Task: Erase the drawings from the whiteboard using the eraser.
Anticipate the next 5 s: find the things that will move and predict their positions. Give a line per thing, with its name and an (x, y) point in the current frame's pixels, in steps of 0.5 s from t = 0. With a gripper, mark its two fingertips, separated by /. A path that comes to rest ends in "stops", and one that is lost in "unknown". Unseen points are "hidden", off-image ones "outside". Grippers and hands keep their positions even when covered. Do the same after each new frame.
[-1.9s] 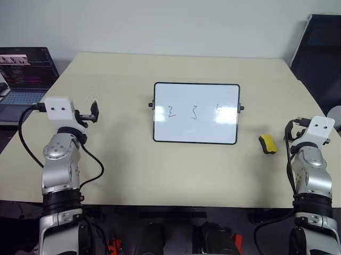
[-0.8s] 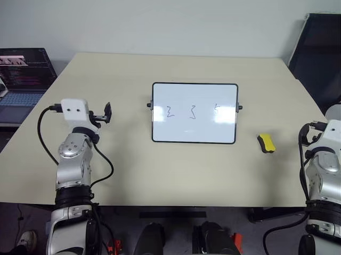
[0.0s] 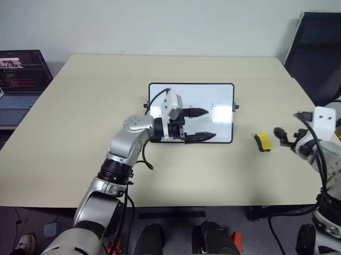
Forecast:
yellow and black eraser: (265, 143) (265, 143) (265, 143) (265, 143) (265, 142) (264, 132) (262, 108) (247, 105) (236, 107) (224, 108) (226, 117)
left gripper: (208, 112)/(216, 134) (209, 126)/(218, 149) (206, 127)/(216, 149) (205, 125)/(215, 147) (203, 122)/(214, 144) (198, 121)/(210, 142) (187, 120)/(202, 137) (184, 118)/(199, 134) (183, 114)/(199, 130) (182, 109)/(198, 126) (180, 109)/(196, 125)
right gripper: (276, 130)/(301, 127) (256, 137)/(280, 136) (254, 140)/(278, 138) (254, 139)/(276, 137) (256, 138)/(273, 137) (256, 127)/(271, 127) (253, 103)/(269, 103) (239, 101)/(254, 100) (229, 105)/(243, 102) (218, 109)/(231, 105) (220, 118)/(233, 113)

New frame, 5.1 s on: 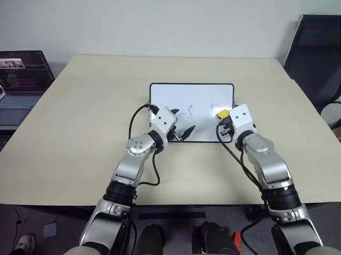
yellow and black eraser: (226, 118) (216, 93) (215, 116) (222, 121) (216, 96) (217, 115) (222, 117) (214, 108) (220, 113) (226, 117) (237, 121)
left gripper: (180, 109)/(196, 125) (179, 108)/(196, 124) (176, 109)/(193, 124) (177, 109)/(193, 125) (177, 109)/(194, 124) (175, 109)/(192, 125) (175, 110)/(191, 125) (174, 110)/(191, 126) (173, 111)/(189, 127) (171, 112)/(187, 128) (165, 117)/(183, 132)
right gripper: (220, 119)/(233, 114) (210, 95)/(223, 90) (209, 118)/(222, 112) (216, 123)/(229, 117) (209, 98)/(223, 92) (211, 118)/(224, 111) (215, 120)/(229, 114) (208, 110)/(221, 104) (214, 114)/(227, 109) (219, 119)/(233, 113) (231, 122)/(242, 116)

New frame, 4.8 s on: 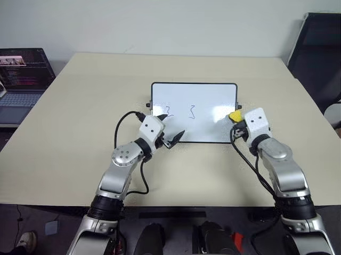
yellow and black eraser: (238, 120) (234, 122) (220, 117) (204, 111) (196, 103) (197, 101) (200, 109) (200, 105) (196, 113) (202, 121) (210, 129)
left gripper: (168, 114)/(185, 130) (160, 120)/(179, 134) (159, 120)/(177, 134) (158, 119)/(176, 133) (157, 118)/(176, 132) (157, 116)/(175, 130) (154, 115)/(173, 129) (154, 115)/(173, 128) (153, 116)/(173, 129) (154, 116)/(174, 129) (149, 122)/(169, 135)
right gripper: (231, 121)/(245, 115) (230, 125)/(238, 117) (215, 120)/(223, 112) (199, 114)/(208, 106) (191, 107)/(200, 99) (192, 105)/(201, 97) (196, 113)/(204, 105) (196, 109)/(205, 101) (193, 117)/(201, 108) (198, 125)/(207, 117) (202, 129)/(214, 124)

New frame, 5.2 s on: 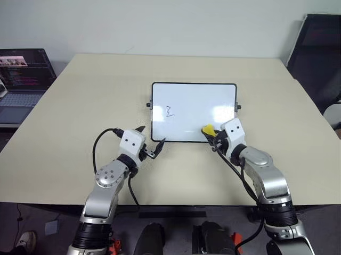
yellow and black eraser: (212, 134) (199, 117) (174, 94) (170, 100) (169, 119) (179, 106) (166, 112) (171, 114) (171, 103) (167, 114) (171, 100)
left gripper: (145, 126)/(165, 138) (144, 122)/(164, 134) (143, 123)/(163, 134) (140, 125)/(160, 136) (141, 123)/(161, 135) stops
right gripper: (202, 132)/(216, 130) (191, 116)/(204, 113) (168, 96)/(180, 89) (166, 104)/(175, 96) (166, 124)/(174, 115) (175, 110)/(184, 101) (163, 116)/(170, 107) (168, 119)/(176, 109) (168, 108)/(176, 99) (164, 118)/(171, 109) (167, 104)/(176, 96)

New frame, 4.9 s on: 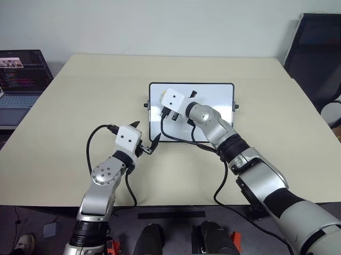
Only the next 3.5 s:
yellow and black eraser: (170, 99) (175, 104) (216, 115) (235, 127) (275, 137) (269, 145) (268, 145) (266, 145)
left gripper: (140, 121)/(161, 133) (140, 121)/(161, 132) (141, 118)/(162, 130) (154, 116)/(173, 130) (203, 127)/(215, 149) (208, 138)/(216, 161) (207, 136)/(215, 159) (205, 134)/(214, 158)
right gripper: (167, 104)/(175, 95) (169, 107)/(180, 100) (207, 111)/(221, 112) (226, 123)/(240, 124) (267, 134)/(282, 133) (261, 139)/(275, 140) (258, 140)/(276, 140) (255, 140)/(276, 139)

